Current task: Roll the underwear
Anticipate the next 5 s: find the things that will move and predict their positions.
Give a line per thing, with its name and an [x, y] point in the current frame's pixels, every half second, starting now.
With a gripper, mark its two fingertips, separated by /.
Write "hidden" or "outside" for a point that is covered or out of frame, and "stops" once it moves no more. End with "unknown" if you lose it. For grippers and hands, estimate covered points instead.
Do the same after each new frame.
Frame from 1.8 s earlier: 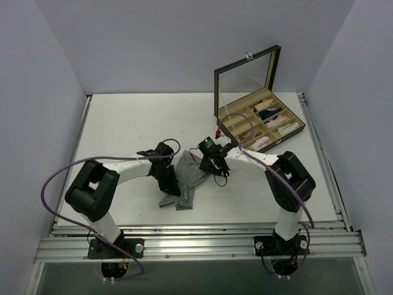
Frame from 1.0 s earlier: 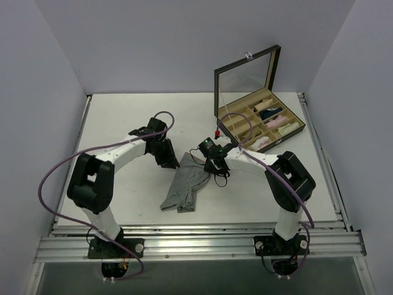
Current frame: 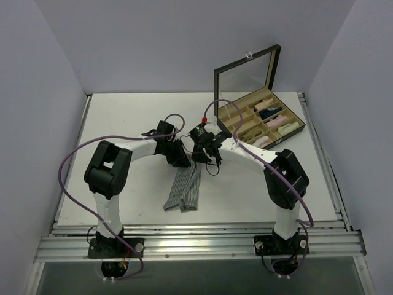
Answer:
left gripper: [187, 167]/[190, 165] [176, 164]/[181, 162] [176, 164]/[181, 162] [176, 164]/[180, 162] [168, 166]/[174, 162] [163, 174]/[169, 170] [175, 194]/[182, 191] [178, 198]/[184, 196] [176, 199]/[181, 197] [176, 197]/[181, 195] [168, 199]/[173, 197]
right gripper: [192, 160]/[197, 162] [192, 160]/[197, 162] [184, 160]/[189, 162] [181, 162]/[186, 164] [178, 161]/[183, 162] [179, 156]/[184, 157] [180, 159]/[185, 161] [179, 162]/[184, 163] [177, 161]/[182, 162] stops

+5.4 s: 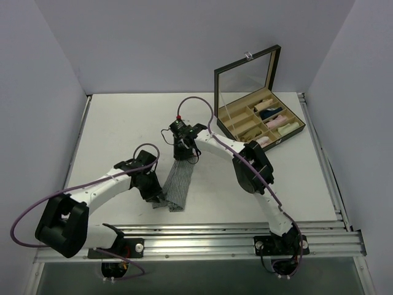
grey striped underwear: [177, 184] [178, 183] [177, 183] [174, 181] [173, 180] [173, 180] [171, 172] [166, 163] [161, 172] [169, 173] [177, 173]
left gripper: [159, 202]/[165, 200] [169, 197]/[174, 194] [170, 199]/[176, 197] [161, 195]/[167, 192] [156, 188]/[161, 185] [155, 194]/[159, 192] [150, 178]/[154, 176] [144, 146]/[149, 144] [129, 169]/[134, 165] [152, 164]/[157, 161] [154, 160]/[160, 157]
right gripper: [175, 159]/[180, 160] [179, 154]/[183, 155] [182, 154]/[187, 155] [188, 156]/[193, 157] [186, 149]/[191, 150] [183, 148]/[188, 148] [189, 153]/[194, 153] [194, 154]/[199, 154] [185, 187]/[189, 187] [185, 185]/[190, 185] [177, 176]/[181, 177]

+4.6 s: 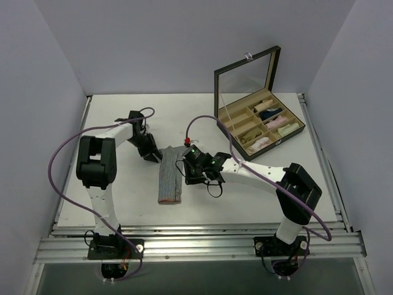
grey striped underwear: [171, 173] [179, 173] [179, 173] [179, 173] [179, 173] [179, 174] [180, 174] [180, 174] [180, 174] [181, 172] [182, 168]
left gripper: [158, 162]/[162, 159] [154, 160]/[160, 156] [150, 190]/[157, 184] [156, 195]/[163, 189] [157, 199]/[163, 192] [158, 200]/[164, 194] [155, 195]/[162, 188] [155, 196]/[163, 189] [159, 198]/[167, 192] [161, 194]/[168, 190] [162, 187]/[166, 185]
right gripper: [186, 184]/[190, 184] [174, 174]/[179, 175] [173, 189]/[177, 190] [172, 188]/[177, 190] [173, 189]/[178, 191] [173, 189]/[178, 191] [172, 188]/[177, 189] [174, 194]/[179, 195] [175, 198]/[180, 199] [173, 196]/[178, 198] [170, 194]/[175, 197]

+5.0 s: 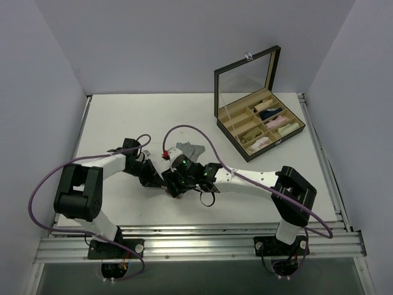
grey striped underwear: [182, 168] [182, 168] [182, 169] [182, 169] [182, 170] [183, 168] [183, 167] [183, 165] [184, 163] stops
left gripper: [162, 187]/[166, 185] [157, 187]/[160, 185] [158, 188]/[161, 185] [159, 188]/[163, 185] [159, 188]/[163, 184] [151, 180]/[156, 173] [157, 181]/[162, 174] [163, 182]/[169, 175] [167, 181]/[173, 175] [167, 181]/[173, 175] [161, 180]/[167, 171]
right gripper: [170, 194]/[175, 197] [165, 195]/[171, 199] [167, 193]/[174, 197] [167, 189]/[176, 194] [167, 190]/[176, 194] [170, 192]/[178, 197] [171, 189]/[178, 193] [172, 186]/[179, 189] [173, 183]/[180, 186] [173, 183]/[180, 186] [173, 179]/[180, 182]

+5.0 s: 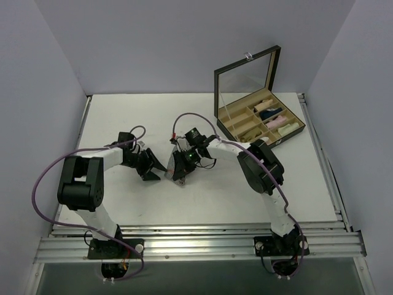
grey striped underwear: [182, 160] [182, 157] [182, 157] [182, 157] [184, 159] [184, 166] [185, 171] stops
left gripper: [160, 179]/[167, 171] [161, 178]/[168, 171] [166, 174]/[173, 167] [167, 173]/[171, 168] [168, 171]/[172, 168] [163, 181]/[167, 177] [159, 186]/[162, 183] stops
right gripper: [173, 179]/[180, 181] [173, 175]/[177, 175] [172, 173]/[177, 175] [171, 172]/[176, 173] [174, 166]/[180, 166] [172, 182]/[178, 186] [166, 195]/[172, 200] [165, 196]/[171, 201] [164, 196]/[171, 202] [163, 193]/[171, 199] [164, 193]/[171, 199]

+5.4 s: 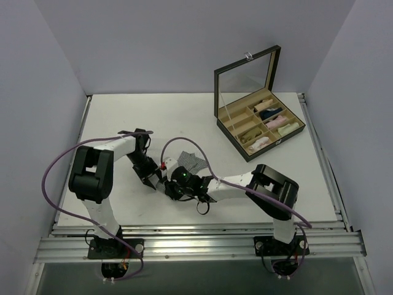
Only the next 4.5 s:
left gripper: [155, 189]/[162, 181] [151, 185]/[161, 177] [154, 186]/[161, 180] [156, 187]/[162, 183] [157, 187]/[162, 184] [155, 185]/[160, 182] [153, 183]/[159, 180] [155, 183]/[162, 178] [149, 183]/[158, 176] [150, 188]/[159, 180]
right gripper: [166, 194]/[173, 199] [164, 192]/[171, 195] [165, 192]/[172, 195] [166, 192]/[173, 195] [165, 193]/[172, 197] [159, 196]/[167, 202] [153, 199]/[162, 207] [156, 196]/[164, 202] stops

